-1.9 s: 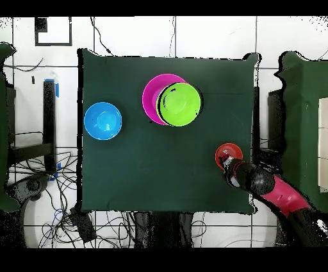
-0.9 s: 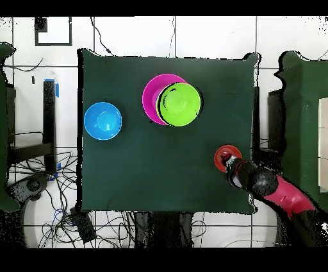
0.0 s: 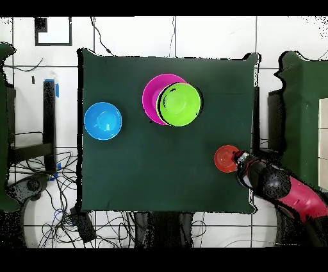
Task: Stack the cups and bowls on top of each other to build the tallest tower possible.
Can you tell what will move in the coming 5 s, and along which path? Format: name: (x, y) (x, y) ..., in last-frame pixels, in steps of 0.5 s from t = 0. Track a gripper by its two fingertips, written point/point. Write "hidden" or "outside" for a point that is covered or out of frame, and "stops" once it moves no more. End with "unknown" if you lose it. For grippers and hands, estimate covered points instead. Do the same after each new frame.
gripper: (238, 154)/(245, 161) (235, 154)/(242, 160) (229, 153)/(236, 159) (225, 147)/(231, 153) (219, 144)/(225, 150) (217, 142)/(223, 148) (210, 143)/(216, 149) (207, 145)/(213, 151) (208, 145)/(214, 151) (221, 141)/(227, 148) (233, 141)/(239, 147)

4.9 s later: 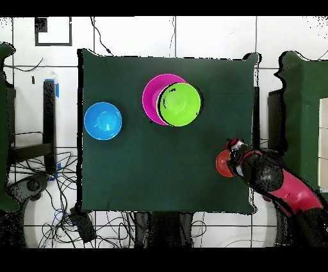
small red bowl: (230, 164) (230, 164) (229, 163) (228, 160) (223, 159) (220, 160) (221, 160) stops
gripper: (228, 140)/(235, 147) (231, 141)/(237, 148) (223, 145)/(228, 152) (217, 147)/(223, 154) (209, 151)/(214, 157) (212, 152)/(212, 152) (213, 151)/(213, 151) (219, 150)/(219, 150) (224, 145)/(229, 150) (224, 144)/(230, 151) (219, 148)/(224, 154)

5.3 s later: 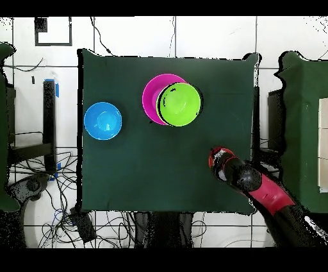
small red bowl: (222, 162) (222, 162) (223, 163) (226, 164) (228, 164) (231, 165) (229, 168) (221, 172) (208, 173) (185, 171) (160, 172)
gripper: (215, 151)/(220, 158) (209, 153)/(214, 160) (211, 154)/(213, 157) (215, 153)/(217, 154) (223, 152)/(223, 152) (227, 152)/(227, 152) (226, 155)/(226, 155) (219, 160)/(219, 160) (207, 161)/(207, 161) (184, 158)/(184, 158) (160, 158)/(160, 158)

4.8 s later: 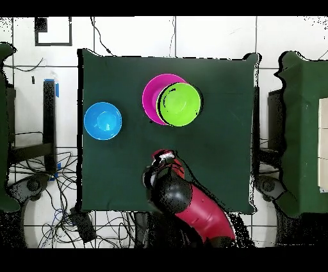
small red bowl: (170, 170) (145, 174) (129, 168) (127, 146) (128, 123) (128, 97) (121, 89) (108, 90) (99, 93) (106, 96) (122, 101)
gripper: (168, 157)/(168, 157) (146, 159)/(146, 159) (131, 152)/(131, 152) (127, 134)/(127, 134) (133, 110)/(133, 110) (133, 81)/(133, 81) (127, 75)/(127, 75) (113, 75)/(113, 75) (101, 78)/(101, 78) (107, 79)/(107, 79) (126, 86)/(126, 86)

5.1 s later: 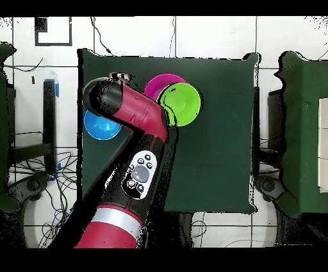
small red bowl: (125, 102) (131, 109) (122, 114) (111, 114) (107, 114) (108, 115) (106, 118) (104, 120) stops
gripper: (126, 86)/(126, 86) (135, 96)/(135, 96) (127, 100)/(127, 100) (116, 101)/(116, 101) (112, 99)/(112, 99) (111, 100)/(111, 100) (112, 106)/(112, 106) (110, 108)/(110, 108) (106, 106)/(106, 106) (106, 103)/(106, 103) (105, 102)/(105, 102)

